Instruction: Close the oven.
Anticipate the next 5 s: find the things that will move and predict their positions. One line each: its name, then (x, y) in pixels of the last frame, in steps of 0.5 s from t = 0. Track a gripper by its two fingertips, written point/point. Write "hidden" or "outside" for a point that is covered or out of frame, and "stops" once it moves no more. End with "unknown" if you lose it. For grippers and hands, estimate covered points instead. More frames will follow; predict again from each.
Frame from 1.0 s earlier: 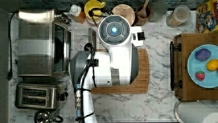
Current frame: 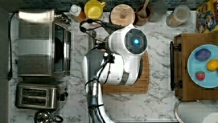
glass toaster oven door: (82, 52) (82, 52) (82, 52) (82, 52) (82, 52) (82, 52) (82, 52) (82, 52) (82, 52) (81, 51) (76, 50)
gripper: (109, 44)/(105, 43) (109, 54)/(107, 54) (108, 57)/(105, 57) (102, 63)/(100, 63) (102, 60)/(100, 60) (101, 56)/(99, 56) (98, 55)/(96, 55) (97, 54)/(95, 54) (96, 54)/(94, 53) (95, 52)/(92, 52) (89, 50)/(86, 50)

